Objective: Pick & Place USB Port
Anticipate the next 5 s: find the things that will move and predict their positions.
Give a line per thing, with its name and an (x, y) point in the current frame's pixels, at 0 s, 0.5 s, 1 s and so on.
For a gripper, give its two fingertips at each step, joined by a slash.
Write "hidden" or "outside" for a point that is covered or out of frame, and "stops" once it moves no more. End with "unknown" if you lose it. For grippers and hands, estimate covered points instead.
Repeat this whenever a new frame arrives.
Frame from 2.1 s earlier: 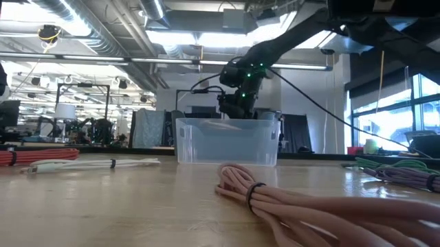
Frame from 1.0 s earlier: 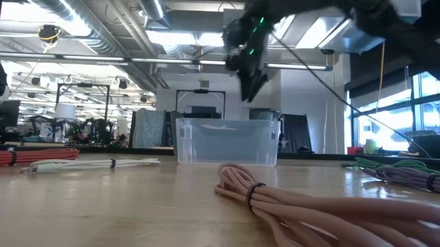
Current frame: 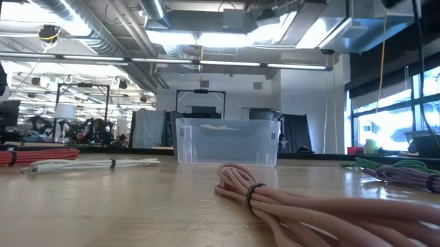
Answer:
pale pink cable bundle: hidden hidden hidden hidden (430, 128) (378, 73) (287, 21) (235, 36) (224, 78) (226, 117) (226, 125)
purple cable bundle: (411, 179) (411, 179) (411, 179) (411, 179) (403, 180) (397, 180) stops
robot's right gripper: outside outside outside outside outside (432, 57)/(434, 57) (285, 24)/(286, 25) (240, 44)/(241, 45) (229, 87)/(230, 87) (235, 123)/(236, 124) (233, 136)/(234, 136)

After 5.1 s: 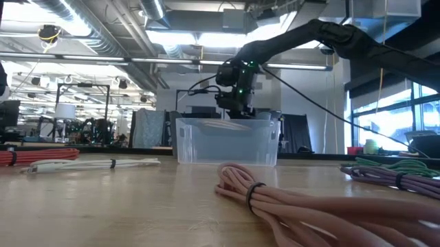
green cable bundle: (393, 167) (393, 167) (393, 167) (393, 167) (393, 167) (393, 167) (393, 167) (393, 167) (394, 167) (336, 119) (279, 39)
robot's right gripper: (233, 136)/(235, 136) (230, 117)/(236, 118) (229, 67)/(233, 69) (260, 11)/(263, 15) outside (306, 19)/(315, 24) (391, 105)/(405, 102) (383, 156)/(399, 158) (375, 171)/(390, 173) (340, 139)/(341, 139) (272, 23)/(272, 24)

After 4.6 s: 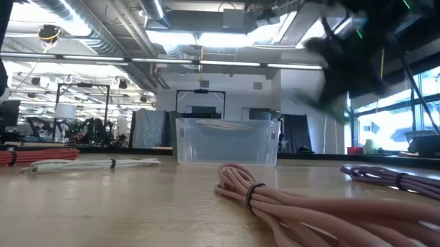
green cable bundle: (322, 106) (268, 23) (250, 80) (234, 113) (224, 120) (223, 139) (221, 151) (221, 153) stops
robot's right gripper: (319, 111)/(319, 111) (266, 26)/(267, 26) (246, 80)/(246, 80) (234, 116)/(234, 116) (221, 128)/(221, 128) (218, 151)/(218, 151) (221, 153)/(221, 153) (221, 153)/(222, 153) (220, 152)/(223, 152) (221, 116)/(224, 117) (266, 34)/(268, 41)

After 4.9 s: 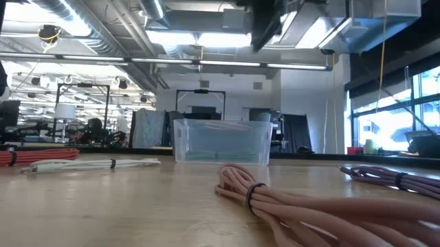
purple cable bundle: (397, 180) (397, 180) (397, 180) (397, 180) (397, 180) (397, 180) (397, 180) (393, 181) (363, 164) (304, 121) (245, 78)
robot's right gripper: (250, 50)/(252, 55) outside/(310, 4) (323, 19)/(336, 26) (420, 77)/(439, 89) (405, 72)/(424, 84) (399, 121)/(422, 136) (403, 153)/(426, 168) (393, 186)/(417, 200) (337, 164)/(338, 165) (245, 36)/(245, 36) (239, 74)/(239, 74)

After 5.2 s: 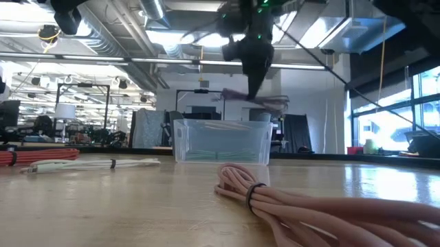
purple cable bundle: (254, 100) (230, 108) (223, 142) (225, 152) stops
dusty pink cable bundle: (316, 212) (316, 212) (316, 212) (316, 212) (316, 212) (316, 212) (316, 212) (316, 212) (316, 212) (316, 212) (199, 133)
robot's right gripper: (251, 97)/(251, 97) (228, 107)/(228, 107) (223, 139)/(223, 139) (225, 155)/(225, 155) (217, 127)/(219, 128) (242, 79)/(242, 86) (211, 32)/(219, 45) (207, 35)/(233, 53) (227, 85)/(270, 105) (262, 162)/(322, 189) (218, 227)/(226, 231)

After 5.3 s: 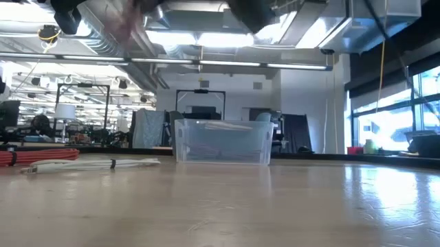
dusty pink cable bundle: (127, 15) (184, 49) (229, 81) (227, 109) (226, 137) (225, 154) stops
robot's left gripper: outside outside outside outside outside outside outside outside outside outside (107, 8)/outside
robot's right gripper: (143, 38)/(145, 39) (213, 37)/(214, 37) (236, 79)/(236, 79) (230, 107)/(230, 107) (233, 149)/(233, 149) (237, 157)/(238, 157) (222, 89)/(228, 91) outside outside outside (366, 22)/(366, 22)

